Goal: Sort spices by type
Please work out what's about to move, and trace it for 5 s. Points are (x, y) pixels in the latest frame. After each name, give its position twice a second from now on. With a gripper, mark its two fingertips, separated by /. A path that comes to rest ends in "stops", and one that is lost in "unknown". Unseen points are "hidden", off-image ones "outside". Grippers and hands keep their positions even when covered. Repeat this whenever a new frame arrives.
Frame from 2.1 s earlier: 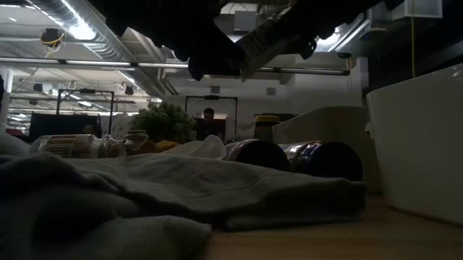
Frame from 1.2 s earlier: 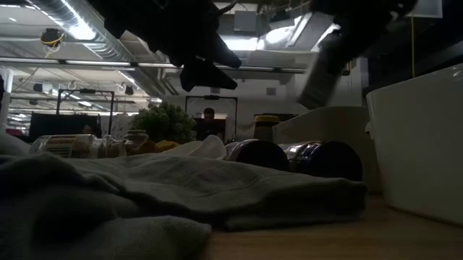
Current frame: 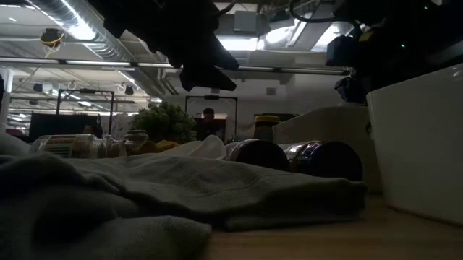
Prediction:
small glass jar of brown spice: (136, 144) (136, 144) (136, 144) (136, 144) (136, 144) (136, 144) (150, 135) (173, 113) (190, 83) (218, 32) hidden
robot's left gripper: (236, 88)/(238, 71) (223, 97)/(227, 83) (165, 125)/(169, 118) (143, 134)/(147, 130) (138, 146)/(143, 144) (136, 147)/(141, 145) (155, 130)/(160, 127) (173, 108)/(178, 100) (190, 87)/(193, 74) (219, 36)/(219, 13) outside
robot's right gripper: (357, 135)/(344, 133) (356, 122)/(340, 122) (361, 97)/(344, 100) (356, 87)/(340, 92) (356, 87)/(340, 92) (355, 87)/(339, 92) (356, 87)/(340, 92) (355, 57)/(339, 67) (367, 52)/(353, 69) (428, 19)/(400, 52) outside

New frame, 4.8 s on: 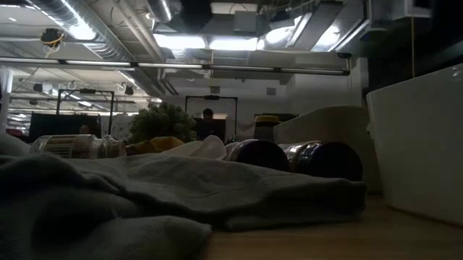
robot's left gripper: outside outside (457, 52)/outside (442, 110)/outside (451, 106)/outside (451, 106)/outside (450, 107)/outside (453, 105)/outside (462, 101)/outside (462, 100)/outside (396, 40)/(416, 2)
robot's right gripper: outside/(455, 27) outside outside/(462, 11) outside/(457, 10) outside/(457, 10) outside outside/(461, 111) outside/(462, 132) outside/(461, 131) outside/(457, 130) outside

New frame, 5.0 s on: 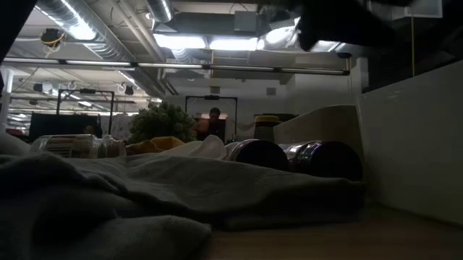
purple-label spice jar with black lid: (255, 163) (255, 163) (257, 163) (262, 163) (265, 163) (252, 163) (246, 163) (244, 162) (246, 150) (244, 90) (277, 51)
orange-label spice jar with black lid: (318, 165) (318, 165) (320, 165) (325, 165) (327, 165) (320, 166) (318, 166) (320, 166) (324, 166) (306, 165) (315, 165)
white cloth: (195, 152) (195, 152) (195, 152) (193, 154) (192, 155) (178, 150) (168, 147) (163, 144) (165, 133) (179, 139) (185, 142)
robot's left gripper: (396, 40)/(416, 2) (277, 87)/(247, 80) (266, 130)/(229, 138) (272, 154)/(235, 166) (268, 163)/(231, 176) (239, 173)/(204, 182) (239, 175)/(206, 182) (235, 181)/(204, 187) (248, 159)/(233, 161) (259, 96)/(248, 90) (290, 56)/(287, 42)
robot's right gripper: outside outside outside outside outside outside outside outside outside/(461, 14) outside/(410, 3) outside/(348, 4)

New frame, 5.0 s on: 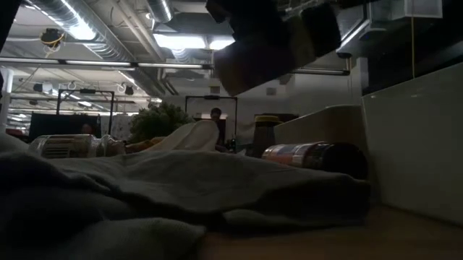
purple-label spice jar with black lid: (277, 51) (298, 36) (312, 19) (318, 12) hidden hidden hidden hidden hidden hidden hidden
robot's left gripper: (290, 56)/(287, 42) (309, 42)/(308, 24) (323, 28)/(324, 7) (338, 7)/outside (336, 13)/outside (304, 46)/(301, 13) (304, 47)/(300, 15) (304, 46)/(300, 14) (304, 47)/(301, 14) (304, 47)/(301, 14) (287, 66)/(275, 45)
robot's right gripper: outside/(348, 4) outside/(336, 0) outside outside outside outside outside outside outside outside outside

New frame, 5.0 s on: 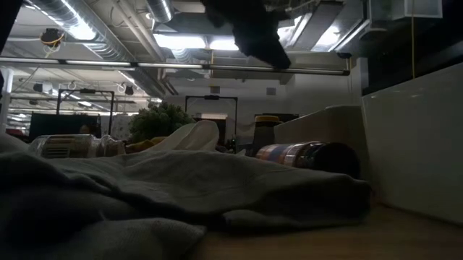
orange-label spice jar with black lid: (308, 165) (313, 165) (315, 166) (311, 166) (299, 156) (292, 131) (293, 95) (307, 45) (319, 3) stops
robot's left gripper: (287, 66)/(275, 45) (288, 100)/(265, 103) (298, 134)/(276, 146) (290, 167)/(267, 182) (280, 178)/(264, 188) (274, 159)/(258, 166) (258, 110)/(244, 104) (290, 52)/(284, 28) (318, 19)/outside outside outside

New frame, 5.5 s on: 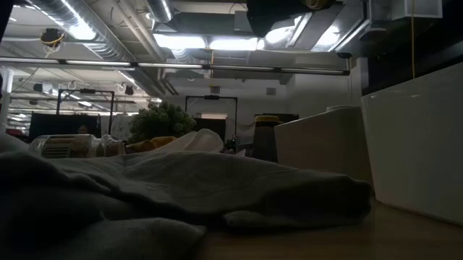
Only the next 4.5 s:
orange-label spice jar with black lid: (318, 0) (341, 1) (363, 7) hidden hidden hidden hidden hidden hidden hidden
robot's left gripper: (333, 1)/outside (323, 16)/outside (312, 26)/outside (294, 32)/outside stops

